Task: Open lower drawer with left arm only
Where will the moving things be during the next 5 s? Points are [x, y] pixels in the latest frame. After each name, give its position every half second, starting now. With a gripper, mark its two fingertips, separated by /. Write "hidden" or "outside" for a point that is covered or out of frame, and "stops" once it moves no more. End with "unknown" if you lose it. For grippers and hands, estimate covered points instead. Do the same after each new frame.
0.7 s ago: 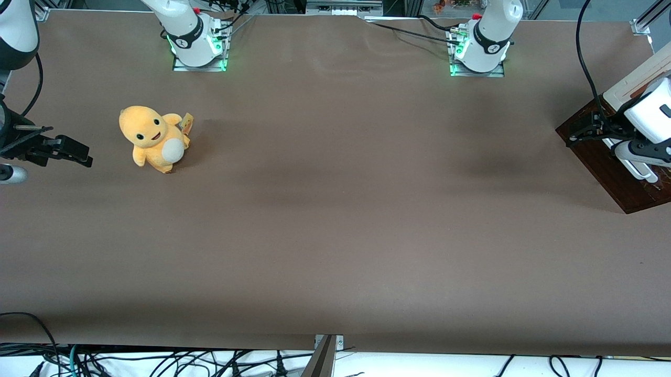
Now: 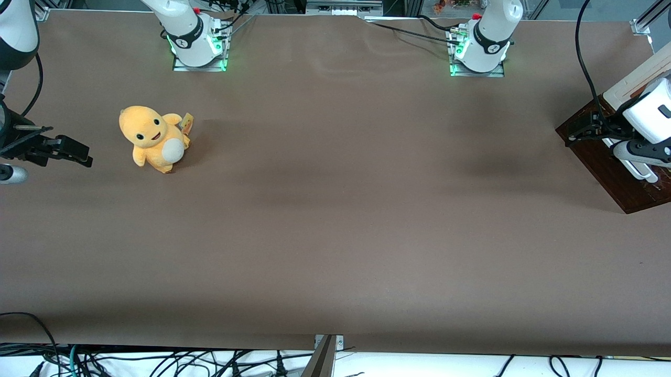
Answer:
gripper: [567, 143]/[609, 150] [568, 142]/[610, 148] [568, 141]/[610, 148] [568, 141]/[609, 148] [565, 141]/[605, 145] [555, 145]/[594, 142] [568, 150]/[609, 144] [578, 150]/[615, 144] [595, 148]/[628, 143] [606, 147]/[626, 144] [612, 146]/[620, 145]

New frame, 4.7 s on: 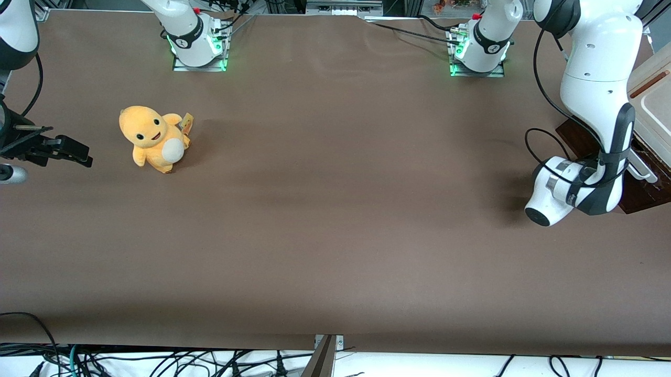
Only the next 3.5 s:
dark wooden lower drawer with white handle: [640, 153] [634, 154] [628, 155] [622, 156] [617, 157] stops
gripper: [610, 146]/[622, 144] [610, 148]/[618, 147] [598, 156]/[606, 154] [588, 162]/[596, 161] [575, 171]/[594, 168] [550, 180]/[587, 171] [556, 187]/[590, 176] [573, 182]/[613, 185]

